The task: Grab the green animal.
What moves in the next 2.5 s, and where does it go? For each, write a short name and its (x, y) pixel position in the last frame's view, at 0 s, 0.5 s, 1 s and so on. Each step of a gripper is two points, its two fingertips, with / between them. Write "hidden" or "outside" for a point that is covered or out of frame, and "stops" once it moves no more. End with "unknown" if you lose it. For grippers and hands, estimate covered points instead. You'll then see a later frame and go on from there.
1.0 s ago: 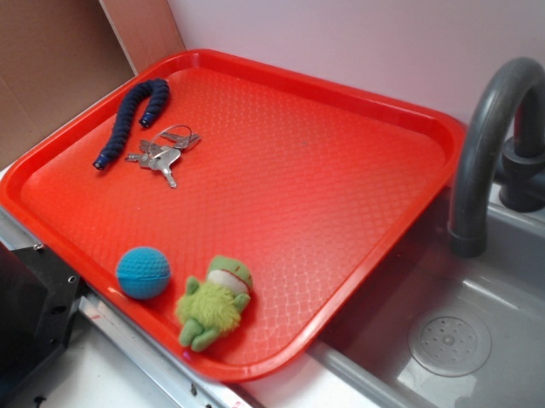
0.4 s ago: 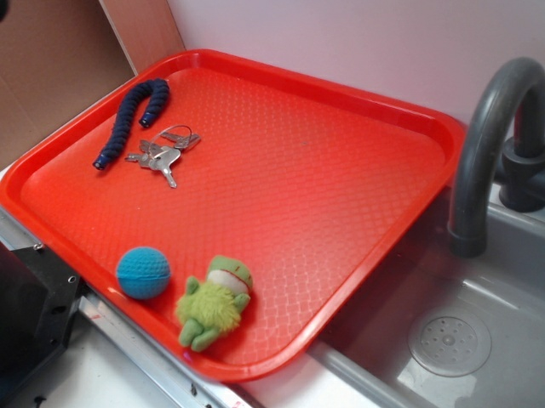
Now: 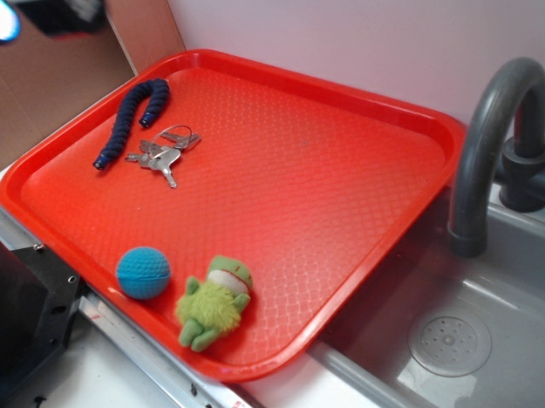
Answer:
green plush frog: (214, 303) (214, 303) (214, 303) (211, 303) (200, 308) (196, 303)
robot's right gripper: (29, 51)/(96, 46) (138, 116)/(193, 122) (200, 219)/(254, 243) (206, 288)/(259, 326) (188, 296)/(240, 334) (199, 298)/(236, 325)

